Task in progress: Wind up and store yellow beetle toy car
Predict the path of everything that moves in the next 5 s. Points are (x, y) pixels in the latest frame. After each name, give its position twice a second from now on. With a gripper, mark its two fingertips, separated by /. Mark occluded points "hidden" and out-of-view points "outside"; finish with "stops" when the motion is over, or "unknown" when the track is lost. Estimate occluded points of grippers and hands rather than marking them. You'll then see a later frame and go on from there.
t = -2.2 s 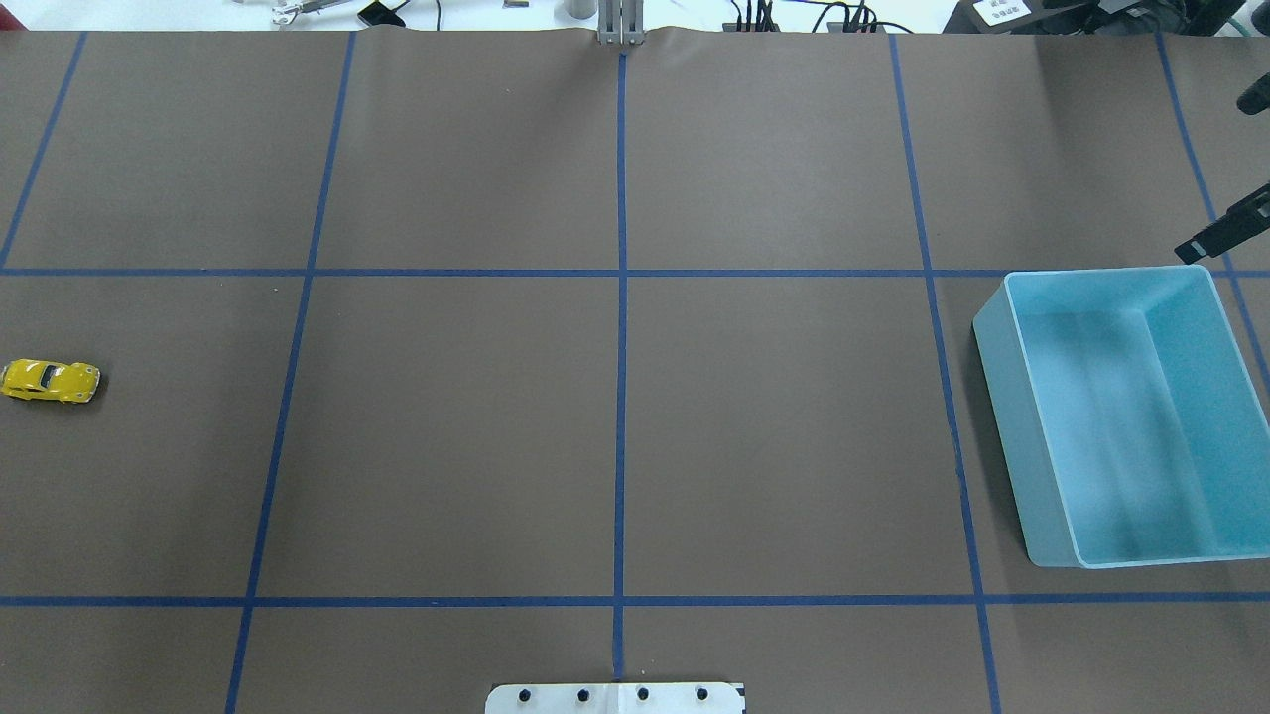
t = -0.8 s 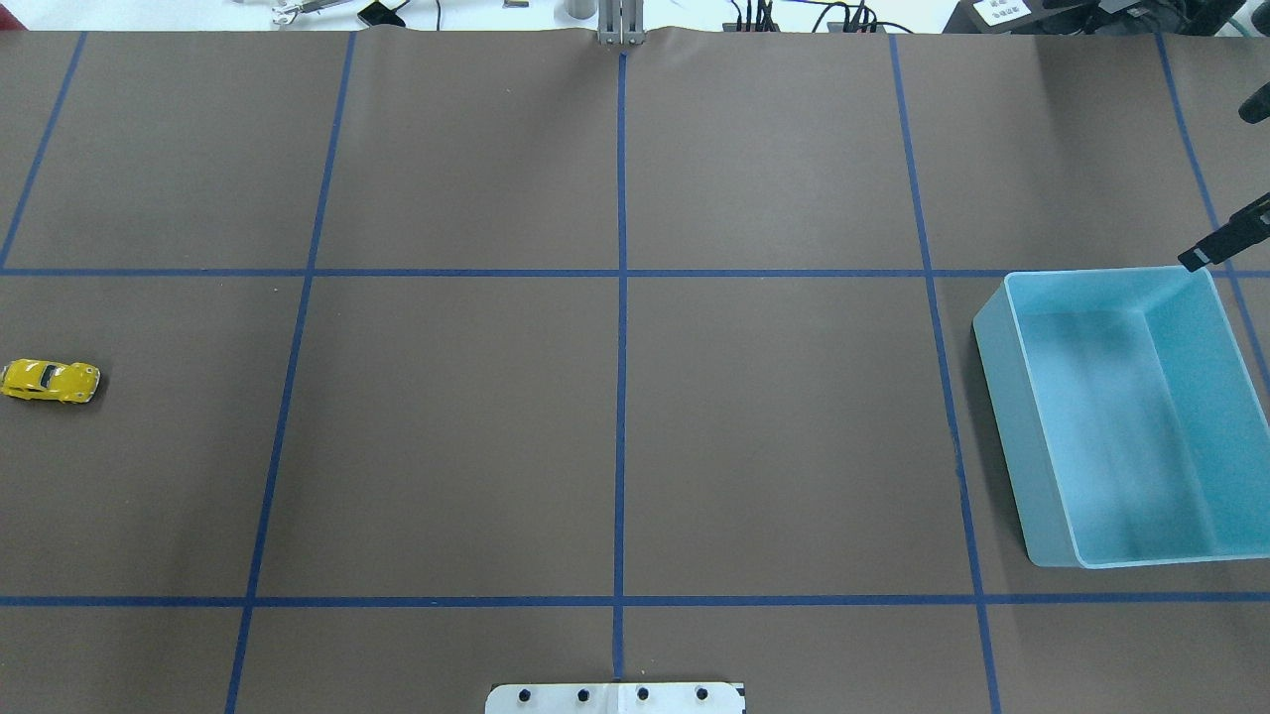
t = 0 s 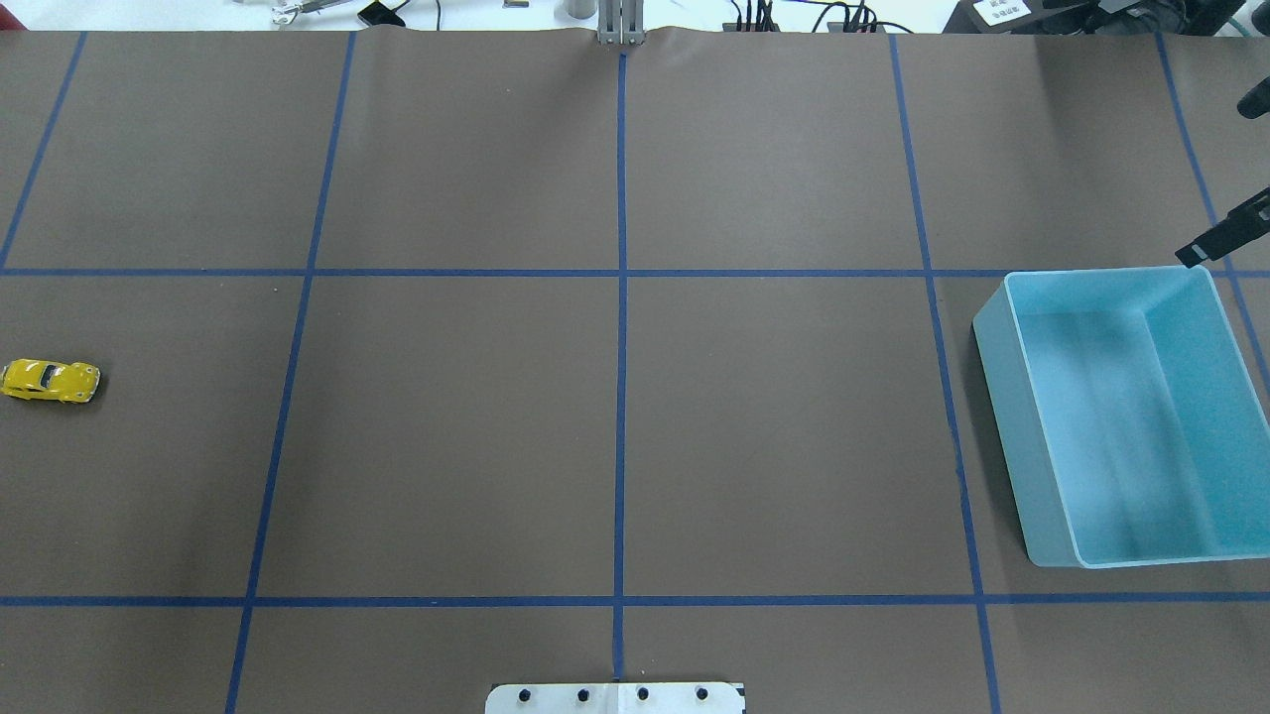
robot's left gripper: outside outside outside outside outside outside (5, 280)/outside (26, 336)/outside (19, 367)/outside (50, 339)/(16, 408) (49, 345)/(16, 412)

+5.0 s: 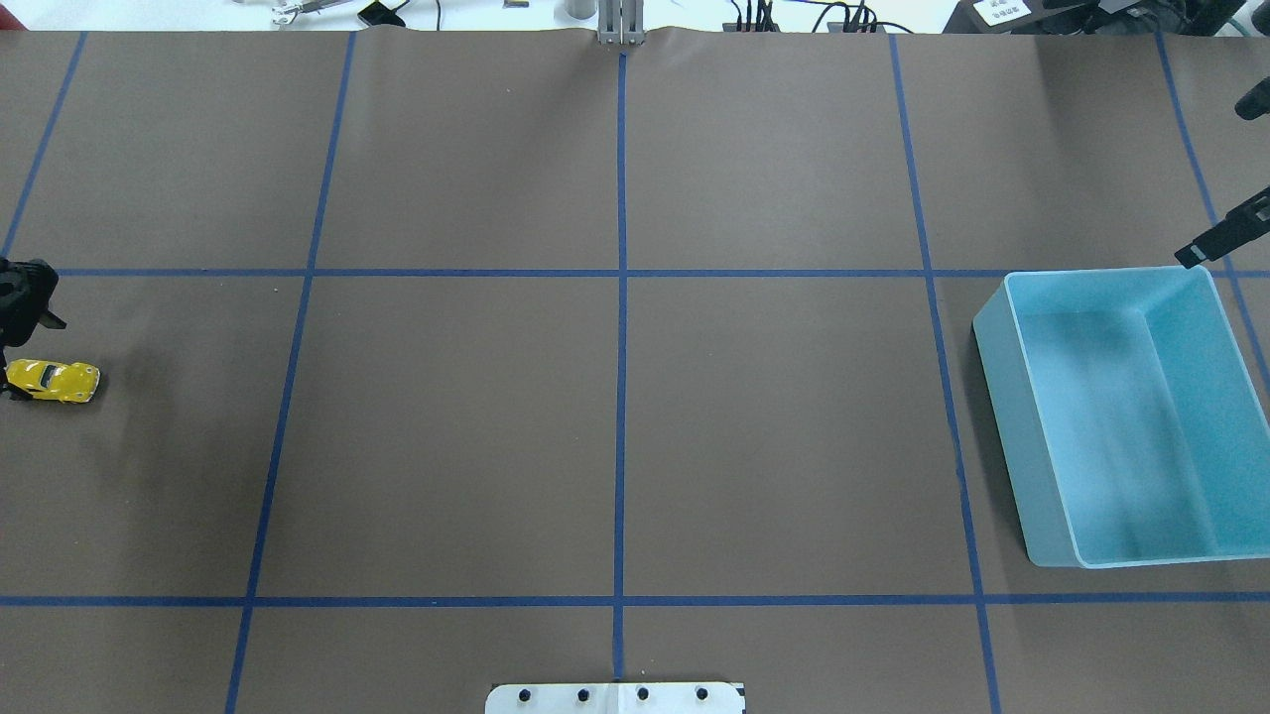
robot's left gripper: (48, 346)/(16, 412) (51, 345)/(19, 411) (54, 349)/(21, 414) (62, 356)/(29, 420) (75, 366)/(40, 429) (76, 367)/(41, 430) (73, 371)/(40, 431) (76, 382)/(57, 417) (82, 375)/(62, 411) (71, 387)/(51, 423) (66, 386)/(46, 423)
robot's right gripper: (1183, 259)/(1234, 224) (1180, 261)/(1231, 225) (1174, 261)/(1225, 225) (1182, 275)/(1233, 240) (1184, 279)/(1236, 246) (1185, 277)/(1238, 244) (1188, 278)/(1241, 246) (1189, 280)/(1243, 248) (1189, 278)/(1242, 245) (1188, 273)/(1241, 239) (1191, 271)/(1245, 235)

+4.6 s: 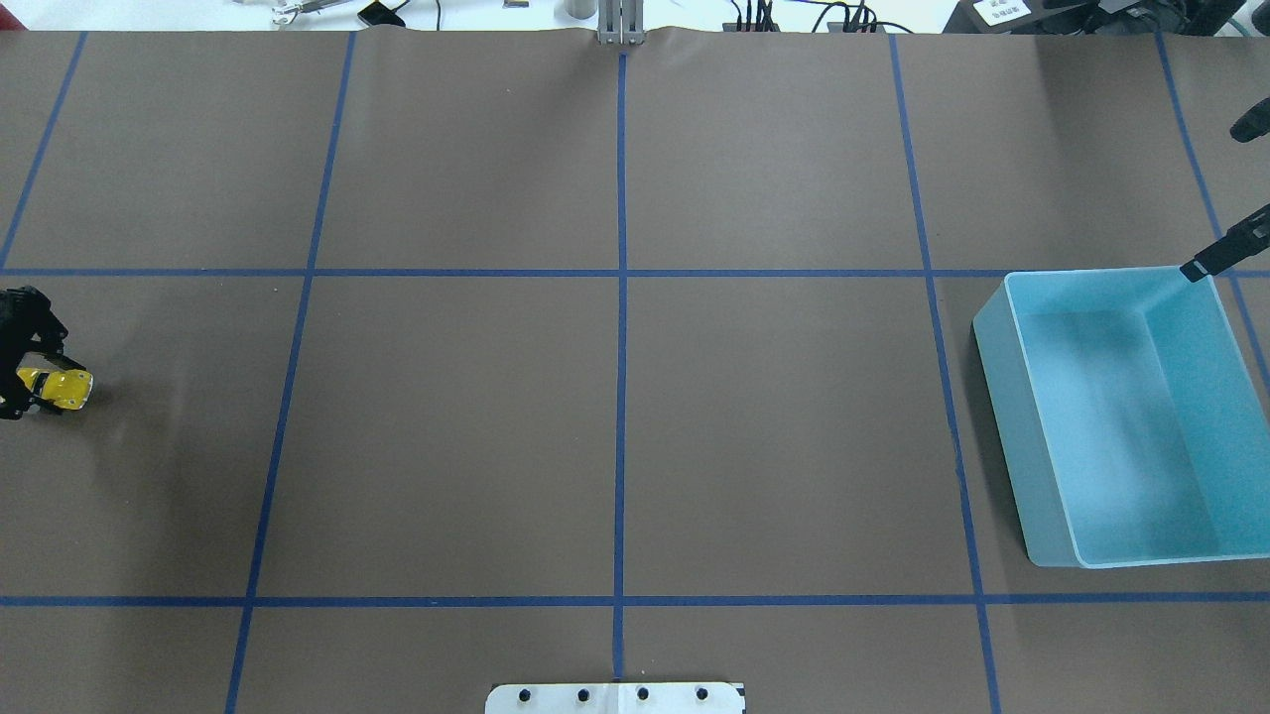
yellow beetle toy car: (48, 387) (45, 379) (42, 375) (42, 375) (40, 377) (38, 381) (36, 384) (29, 386) (21, 387) (14, 388) (9, 389)
robot's left gripper: (69, 389)/(49, 425) (66, 384)/(46, 421) (66, 378)/(46, 415) (63, 377)/(45, 414) (62, 378)/(44, 415) (62, 384)/(44, 421) (55, 387)/(37, 423) (45, 390)/(27, 427) (35, 388)/(18, 425) (26, 389)/(9, 426) (15, 391)/outside

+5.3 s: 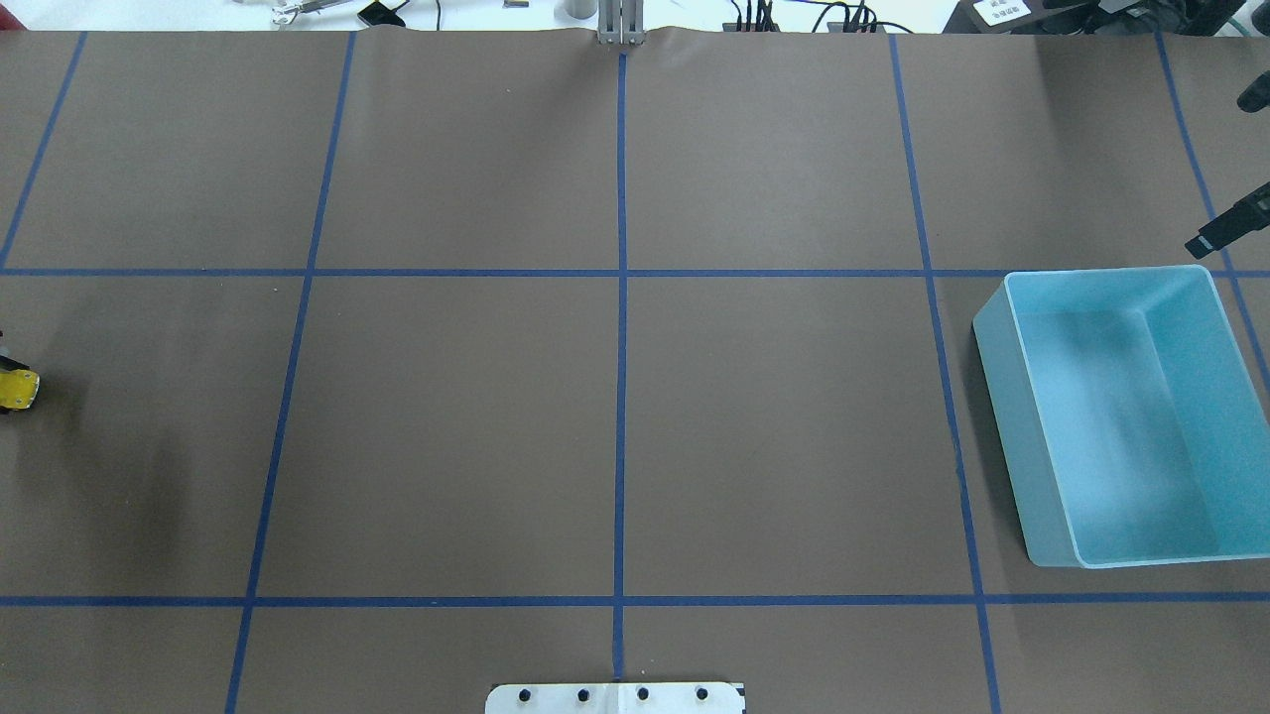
yellow beetle toy car: (8, 389) (4, 389) (2, 389) (0, 391) (0, 387) hidden hidden hidden hidden (370, 433) (533, 449)
robot's left gripper: (12, 391)/outside (4, 391)/outside outside outside outside outside outside outside outside outside outside

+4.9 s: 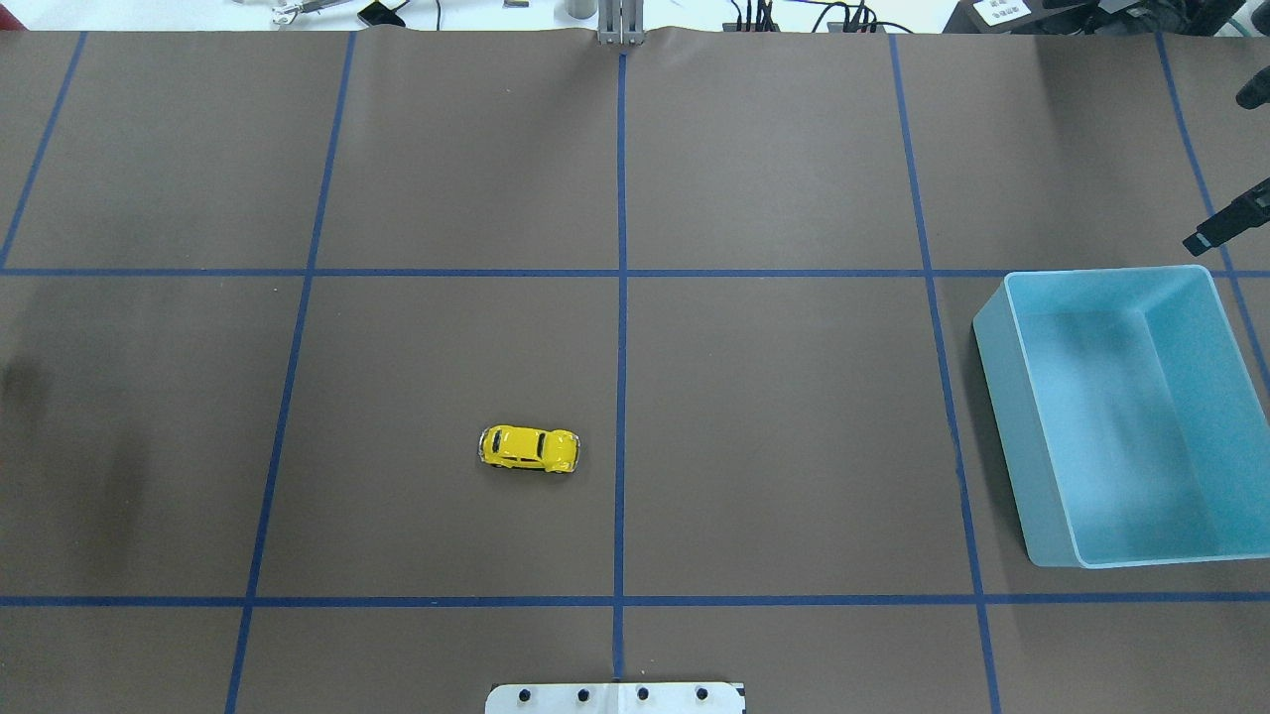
robot's right gripper: (1191, 247)/(1248, 214) (1188, 244)/(1245, 210) (1152, 233)/(1205, 193) (1042, 222)/(1086, 173) (930, 258)/(964, 198) (838, 318)/(862, 250) (739, 360)/(757, 284) (630, 457)/(648, 378) (543, 477)/(563, 400) stops

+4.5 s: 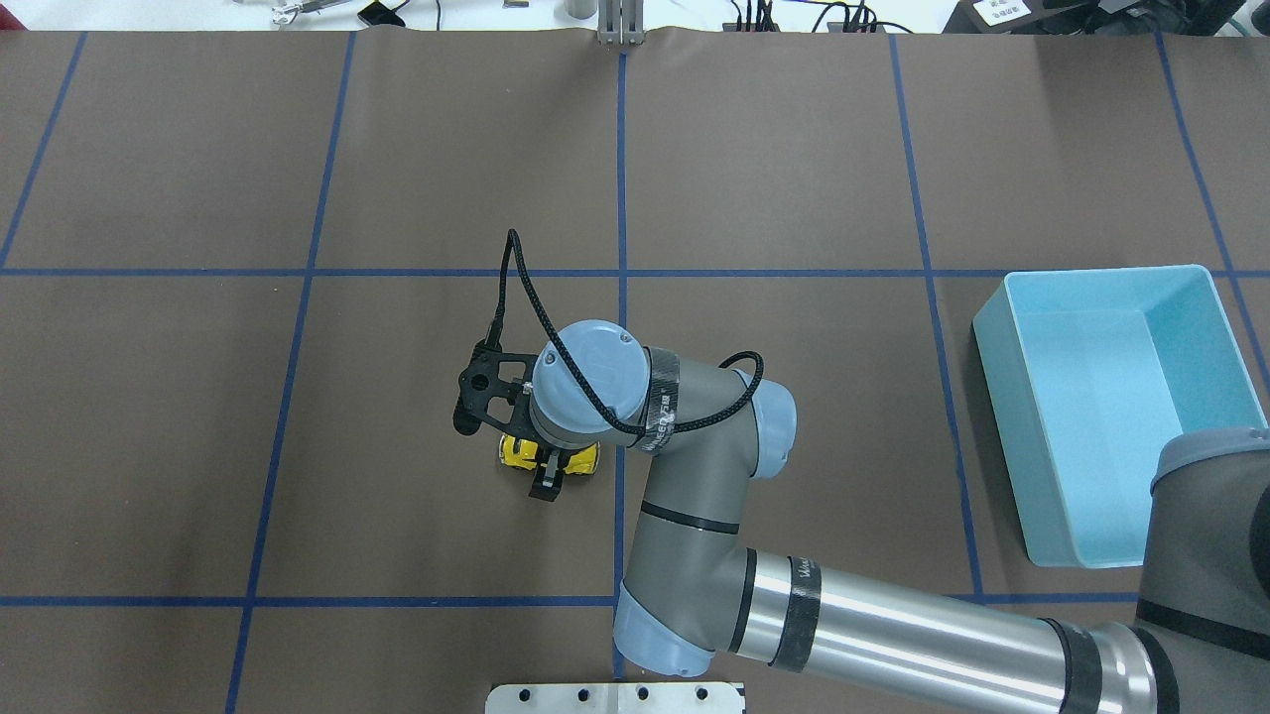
yellow beetle toy car: (548, 450) (548, 450) (548, 450) (544, 449) (605, 424) (763, 404) (960, 391) (1157, 378) (1163, 395) (1111, 413) (1096, 429)
robot's right gripper: (543, 473)/(562, 400) (542, 477)/(559, 406) (543, 473)/(556, 419) (536, 464)/(545, 429) (614, 434)/(623, 397) (790, 346)/(798, 312) (1006, 327)/(1008, 292) (1175, 389)/(1169, 350) (1173, 410)/(1166, 373) (1124, 428)/(1117, 392) (1121, 439)/(1112, 402)

